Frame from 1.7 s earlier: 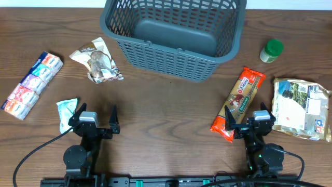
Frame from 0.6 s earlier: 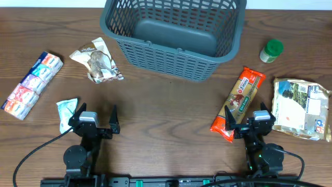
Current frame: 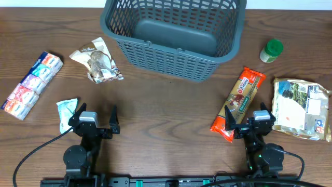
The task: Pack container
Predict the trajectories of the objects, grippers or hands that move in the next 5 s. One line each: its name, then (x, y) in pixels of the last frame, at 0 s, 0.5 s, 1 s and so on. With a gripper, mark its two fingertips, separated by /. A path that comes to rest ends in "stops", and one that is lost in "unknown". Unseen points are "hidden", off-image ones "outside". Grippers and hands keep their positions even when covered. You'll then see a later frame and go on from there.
robot's left gripper: (87, 104)/(115, 106) (88, 104)/(115, 106) (79, 99)/(108, 97) (84, 80)/(112, 79) (95, 56)/(95, 56) (117, 29)/(117, 29) (127, 25)/(128, 25) (129, 34)/(129, 34) (127, 42)/(130, 43) (111, 24)/(136, 36) (54, 53)/(93, 53)
robot's right gripper: (230, 107)/(258, 104) (227, 107)/(253, 104) (230, 95)/(258, 93) (242, 66)/(247, 65) (238, 70)/(238, 70) (213, 74)/(213, 74) (212, 70)/(212, 70) (208, 69)/(208, 69) (206, 70)/(206, 70) (214, 65)/(234, 54) (275, 67)/(306, 83)

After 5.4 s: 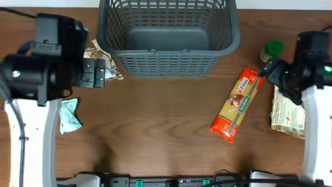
orange spaghetti packet: (238, 104) (238, 104) (238, 104) (237, 103) (251, 88) (269, 48) (242, 15) (192, 26) (173, 47) (172, 54) (172, 54)
robot's left gripper: (63, 67)/(99, 72) (66, 71)/(99, 76) (53, 71)/(88, 73) stops
robot's right gripper: (264, 73)/(288, 92) (244, 87)/(265, 103) (235, 90)/(254, 104) (238, 97)/(242, 99) (250, 91)/(250, 91) (280, 25)/(280, 25) outside (173, 27)/(173, 27) (166, 38)/(176, 13) (271, 12)/(314, 7) outside

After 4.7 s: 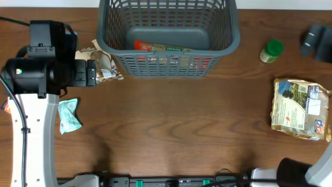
large gold foil pouch: (301, 109) (301, 109) (301, 109) (301, 109) (300, 109) (298, 106) (300, 87) (301, 47) (242, 13) (185, 23) (173, 32)
robot's right gripper: (311, 39)/outside outside outside (320, 94)/outside (305, 97)/(322, 110) (306, 99)/(311, 103) (303, 87)/(303, 87) outside outside outside (167, 33)/(179, 17)

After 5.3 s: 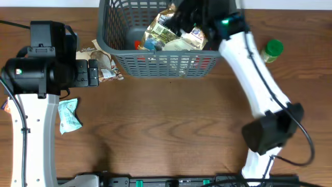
robot's right gripper: (169, 14)/outside outside (284, 12)/(308, 26) (277, 31)/(300, 43) (268, 45)/(290, 55) (263, 51)/(283, 61) (268, 50)/(280, 55) (269, 52)/(278, 56) (271, 46)/(281, 49) outside outside

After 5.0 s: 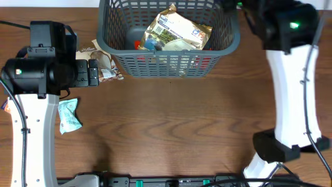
green-lidded jar: hidden hidden (185, 42) (185, 55) (185, 58) stops
brown and cream snack bag: (98, 61) (98, 61) (98, 61) (98, 61) (98, 61) (98, 61) (98, 61) (92, 58) (86, 54) hidden hidden
robot's left gripper: (60, 74)/(93, 73) (60, 74)/(93, 73) (60, 75)/(93, 75) (53, 71)/(88, 67) (54, 45)/(81, 30) (77, 59)/(99, 50) (83, 70)/(104, 63) (89, 74)/(101, 70) (91, 73)/(94, 72) (61, 31)/(65, 31) outside
robot's right gripper: outside (186, 26)/(194, 19) (184, 17)/outside outside (318, 21)/outside (308, 26)/outside (305, 28)/outside (304, 29)/(331, 43) (303, 30)/(331, 43) (303, 30)/(331, 42) (300, 30)/(328, 42)

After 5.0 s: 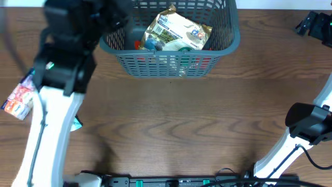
brown and cream snack bag: hidden (154, 20) (142, 30) stops
colourful tissue multipack: (32, 85) (32, 85) (32, 85) (32, 85) (32, 85) (31, 85) (31, 84) (39, 75) (67, 45) (117, 4) (163, 11)
robot's left gripper: outside (141, 14)/(146, 24) outside/(138, 21) outside/(14, 32) (8, 54)/(42, 64) (23, 74)/(47, 83) (26, 83)/(47, 90) (37, 85)/(46, 87) (37, 33)/(49, 37) outside (157, 3)/(160, 13)
robot's right gripper: (300, 30)/(328, 42) (300, 30)/(328, 42) (300, 30)/(328, 42) (299, 31)/(328, 42) (299, 31)/(328, 42) (299, 31)/(327, 42) (295, 29)/(321, 44) (293, 28)/(318, 43) (292, 31)/(318, 45) (291, 33)/(318, 44) (290, 34)/(317, 46)

